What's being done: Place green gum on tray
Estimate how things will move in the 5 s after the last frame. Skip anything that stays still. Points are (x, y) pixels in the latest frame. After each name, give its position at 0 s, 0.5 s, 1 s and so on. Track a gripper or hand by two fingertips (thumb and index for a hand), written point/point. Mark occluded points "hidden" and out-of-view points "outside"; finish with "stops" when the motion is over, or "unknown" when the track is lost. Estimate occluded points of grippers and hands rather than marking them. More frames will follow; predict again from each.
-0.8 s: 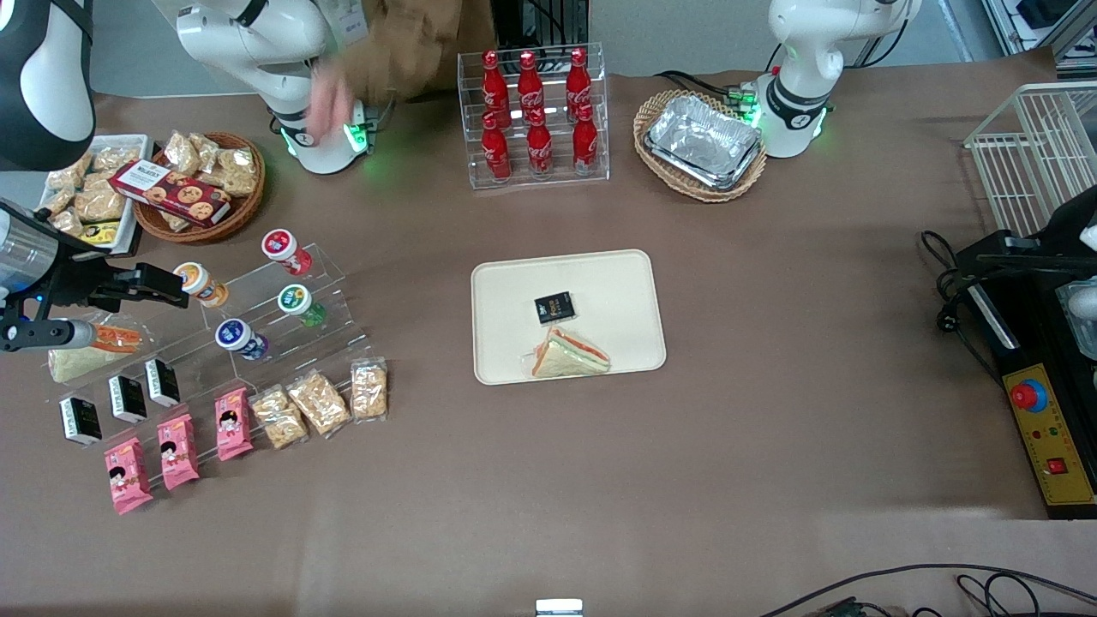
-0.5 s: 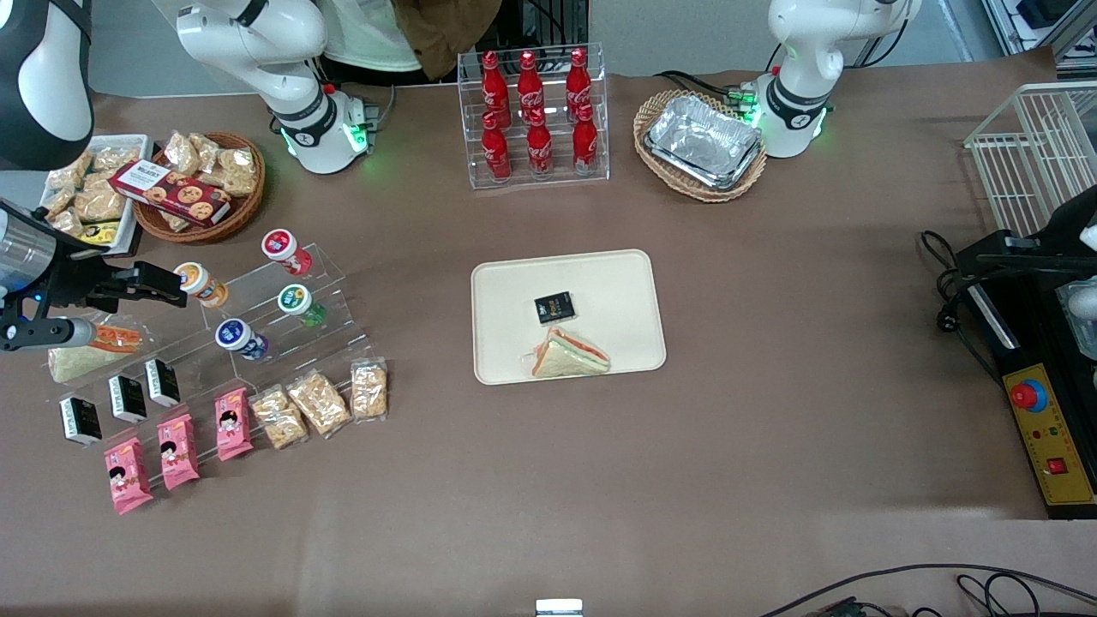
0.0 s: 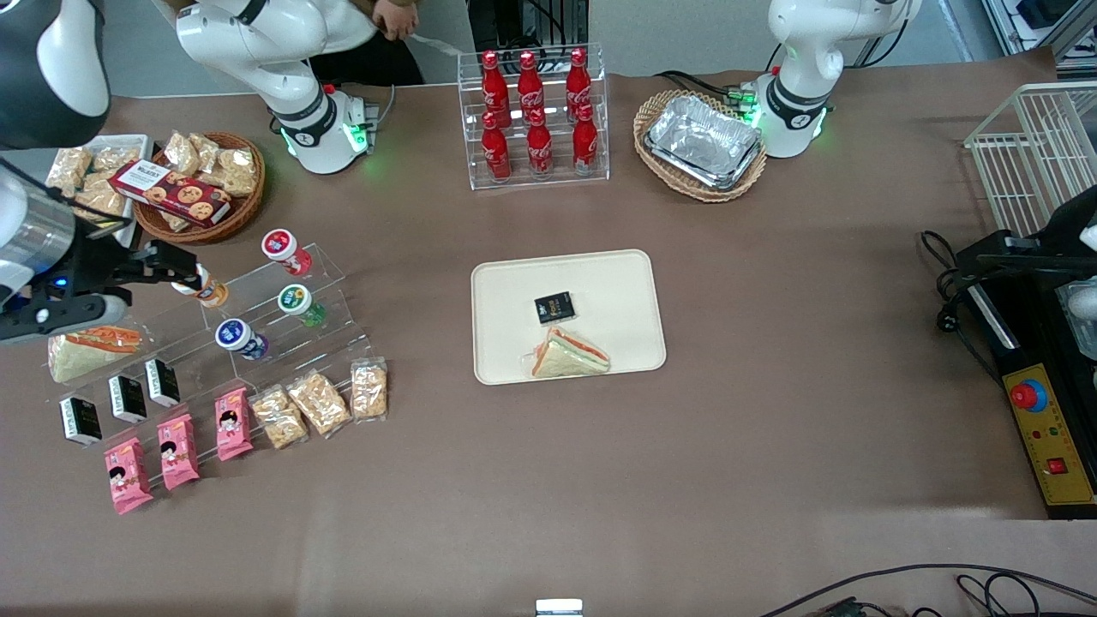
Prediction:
green gum bottle with white lid: (302, 305) (302, 305) (302, 305) (302, 305) (302, 305) (305, 305) (308, 305) (296, 309) (286, 299) (281, 267) (366, 238)
bystander's hand: (411, 27)/(401, 39) outside outside outside (125, 53)/(123, 70) outside outside outside outside outside outside
gripper: (135, 299)/(199, 285) (176, 301)/(234, 282) (228, 305)/(279, 287) (256, 309)/(304, 292) (275, 306)/(321, 290) (283, 305)/(326, 288) (293, 304)/(321, 293) (287, 310)/(316, 298) (252, 302)/(284, 288) (216, 262)/(252, 249) (343, 224)/(380, 219)

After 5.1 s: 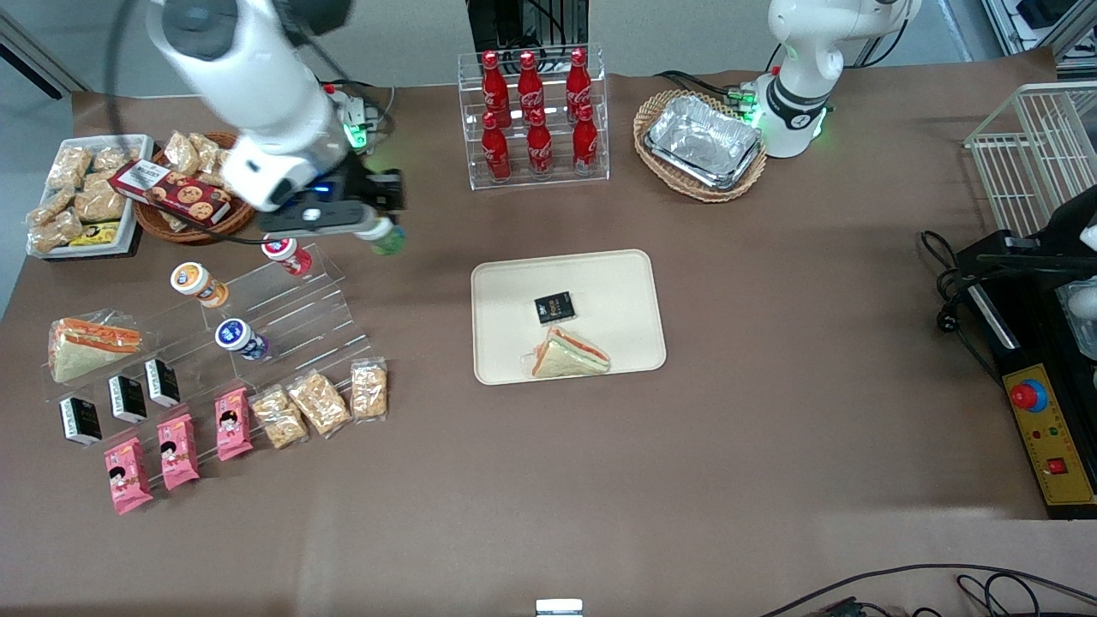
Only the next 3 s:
green gum bottle with white lid: (382, 235) (474, 283) (503, 302) (514, 286) stops
gripper: (358, 223)/(395, 219) (453, 268)/(485, 271) (490, 292)/(517, 297) (503, 278)/(529, 283) (494, 276)/(536, 284) (483, 276)/(529, 282) (405, 242)/(465, 247)

